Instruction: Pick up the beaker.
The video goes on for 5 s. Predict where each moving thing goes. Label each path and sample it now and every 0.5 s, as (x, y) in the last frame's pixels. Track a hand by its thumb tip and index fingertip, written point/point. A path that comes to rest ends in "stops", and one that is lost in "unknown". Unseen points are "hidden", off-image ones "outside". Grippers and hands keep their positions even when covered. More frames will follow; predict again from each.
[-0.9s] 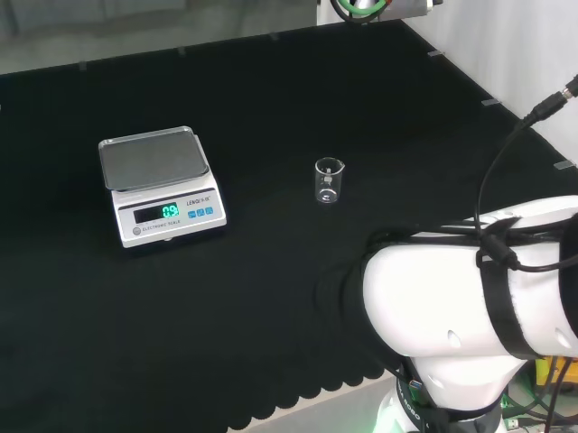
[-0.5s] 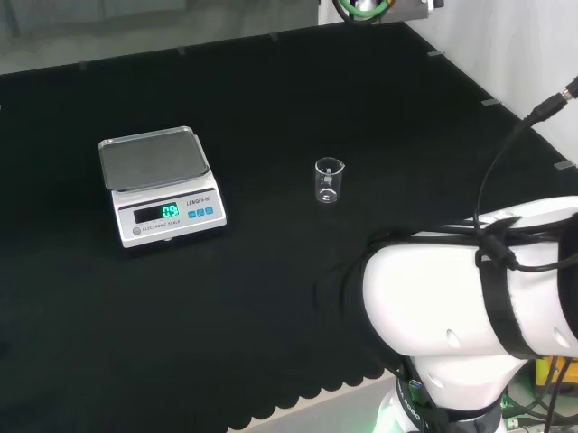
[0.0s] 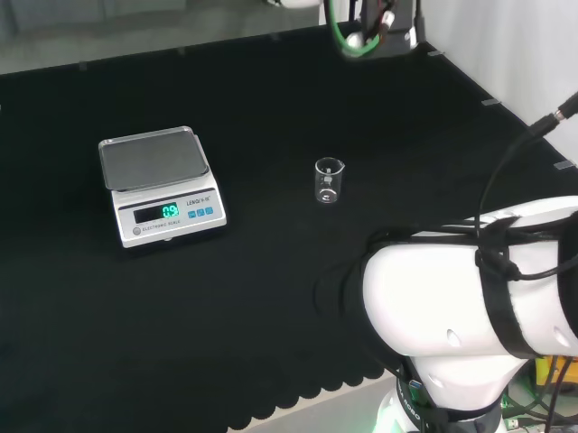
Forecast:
five-fingered robot hand: (269, 1)/(354, 11) (269, 35)/(347, 48) (269, 70)/(340, 86) (270, 103)/(337, 117) (277, 126)/(341, 137) (297, 135)/(358, 147) (304, 149)/(362, 159) (283, 160)/(342, 166) (282, 167)/(338, 170) (287, 180)/(335, 176) (290, 194)/(332, 182)

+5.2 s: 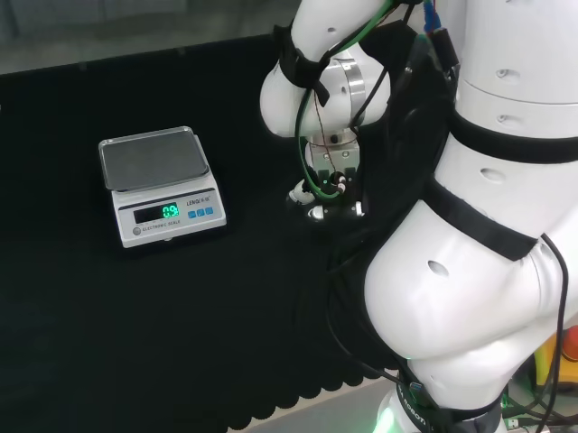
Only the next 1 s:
small glass beaker: hidden (320, 180) (319, 145)
five-fingered robot hand: (292, 199)/(331, 185) (293, 184)/(334, 174) (291, 145)/(335, 132)

